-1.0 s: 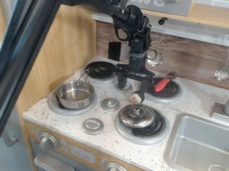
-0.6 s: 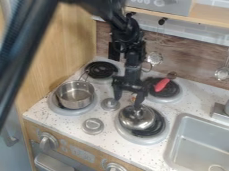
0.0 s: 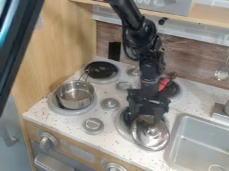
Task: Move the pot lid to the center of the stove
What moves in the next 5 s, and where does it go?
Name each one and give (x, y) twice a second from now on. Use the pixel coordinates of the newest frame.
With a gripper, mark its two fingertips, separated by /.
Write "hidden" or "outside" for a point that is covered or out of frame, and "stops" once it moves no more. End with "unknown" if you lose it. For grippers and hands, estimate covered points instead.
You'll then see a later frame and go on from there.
silver pot lid: (150, 133) (150, 133) (150, 133) (150, 133) (150, 133) (150, 133) (151, 134) (150, 134) (149, 118) (134, 99) (116, 84)
black robot gripper: (132, 120)/(156, 124) (134, 114)/(158, 120) (144, 114)/(167, 123) (148, 113)/(172, 125) (147, 120)/(172, 134) (142, 129)/(164, 143) (145, 131)/(157, 139) (147, 132)/(154, 137) (146, 115)/(153, 119) (130, 95)/(137, 98) (112, 82)/(119, 84)

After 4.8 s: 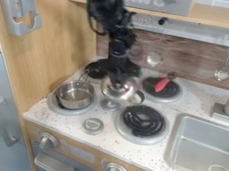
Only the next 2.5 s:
silver pot lid: (118, 87) (112, 80) (113, 80) (113, 83) (115, 86) (116, 87)
black robot gripper: (114, 85)/(121, 87) (108, 79)/(115, 80) (109, 80)/(116, 81) (109, 83)/(116, 84) (103, 82)/(119, 84) (103, 85)/(124, 88)

